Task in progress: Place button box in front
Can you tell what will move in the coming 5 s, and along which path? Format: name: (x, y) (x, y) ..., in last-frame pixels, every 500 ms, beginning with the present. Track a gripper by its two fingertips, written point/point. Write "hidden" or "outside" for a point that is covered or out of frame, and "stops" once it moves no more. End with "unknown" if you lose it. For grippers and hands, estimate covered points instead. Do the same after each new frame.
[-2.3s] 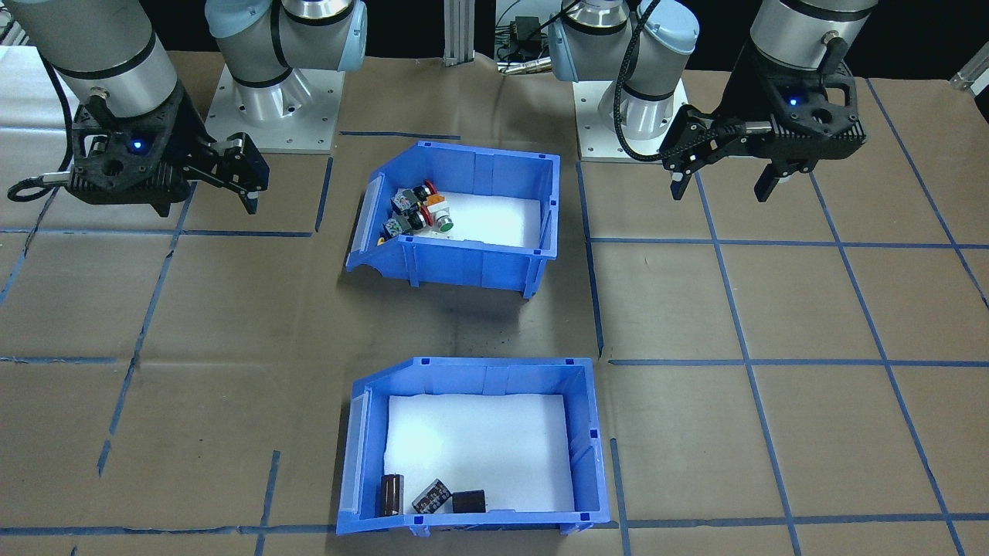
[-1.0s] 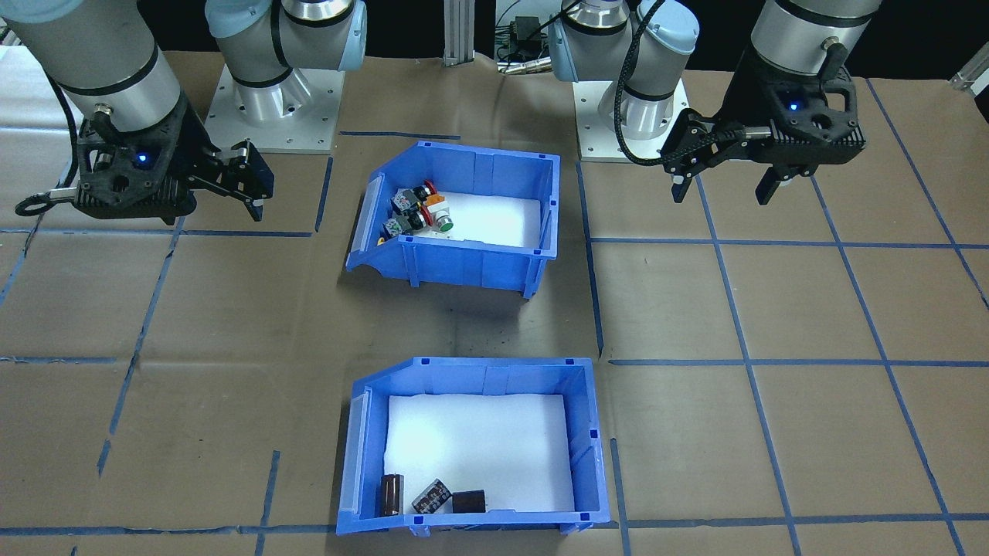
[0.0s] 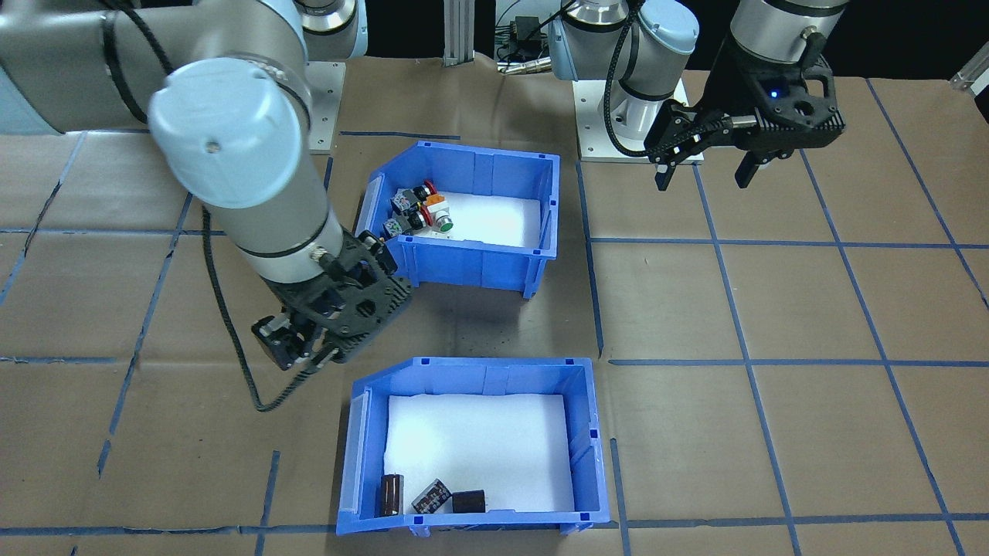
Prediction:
blue bin with push buttons: (457, 218) (457, 218) (457, 218) (457, 218) (457, 218) (457, 218) (460, 220) (474, 231) (537, 280) (505, 342) (474, 403)
blue bin with black capacitors: (474, 445) (474, 445) (474, 445) (474, 445) (474, 445) (468, 444) (419, 456) (320, 473) (180, 440) (161, 390) (143, 340)
left gripper: (314, 368)/(376, 321) (424, 372)/(452, 332) (498, 379)/(504, 345) (504, 391)/(507, 365) (509, 403)/(511, 385) (506, 401)/(508, 387) (456, 409)/(458, 396) (354, 421)/(358, 409) (204, 386)/(211, 375) (174, 335)/(179, 326) (143, 284)/(148, 276)
right gripper: (661, 190)/(742, 187) (603, 148)/(669, 137) (555, 123)/(605, 106) (527, 130)/(559, 110) (498, 137)/(512, 114) (493, 154)/(501, 134) (492, 171)/(495, 155) (498, 188)/(499, 179) (551, 232)/(552, 223) (528, 289)/(530, 279) (506, 345)/(507, 334)

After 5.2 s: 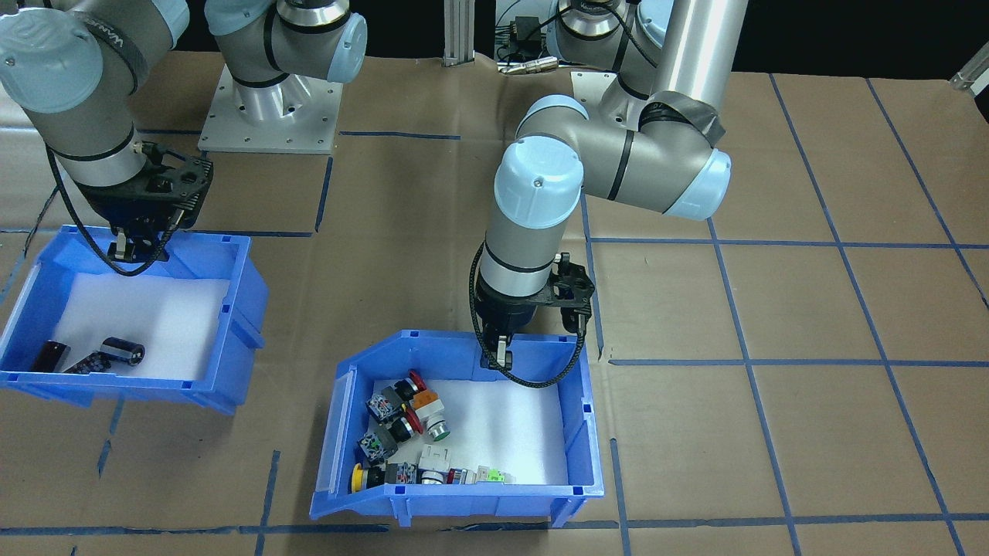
blue bin with push buttons: (460, 429) (448, 436) (441, 441) stops
blue bin with black capacitors: (134, 318) (135, 317) (139, 312) (146, 299) (159, 284) (200, 260) (263, 250) (333, 245) (383, 243) (393, 249) (399, 253)
left gripper: (130, 263)/(134, 255) (131, 262)/(135, 254) (136, 256)/(140, 249) (148, 243)/(153, 235) (165, 228)/(169, 220) (202, 204)/(205, 198) (271, 196)/(273, 190) (347, 193)/(348, 185) (404, 193)/(404, 185) (414, 201)/(415, 193) (398, 207)/(409, 195)
right gripper: (496, 369)/(498, 358) (484, 379)/(485, 368) (480, 384)/(482, 370) (490, 383)/(495, 359) (511, 363)/(529, 330) (588, 245)/(681, 206) (621, 191)/(721, 167) (642, 156)/(731, 152) (656, 132)/(737, 142) stops

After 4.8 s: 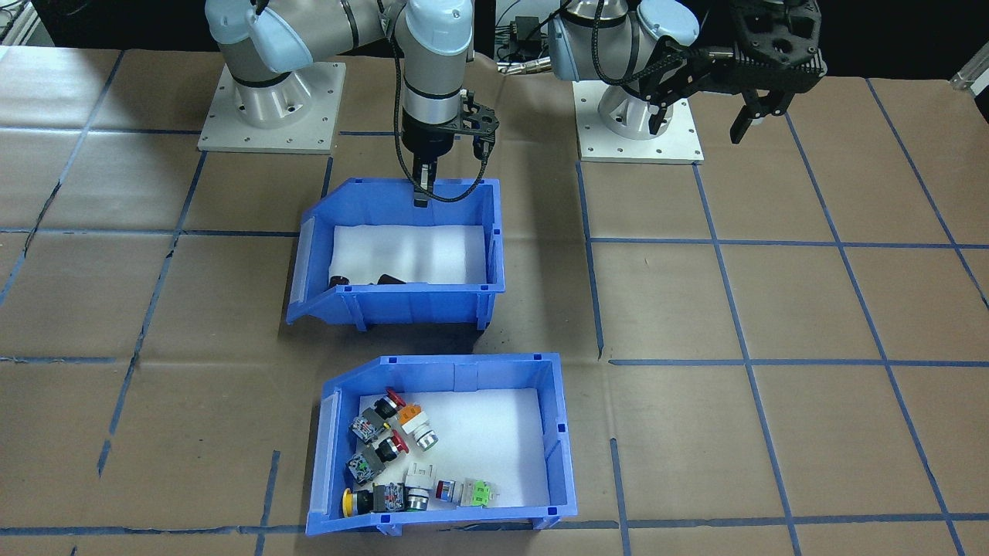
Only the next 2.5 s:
left gripper: (420, 205)/(422, 198) (365, 210)/(389, 191) (309, 215)/(356, 185) (243, 219)/(314, 192) (188, 221)/(276, 209) (170, 222)/(260, 219)

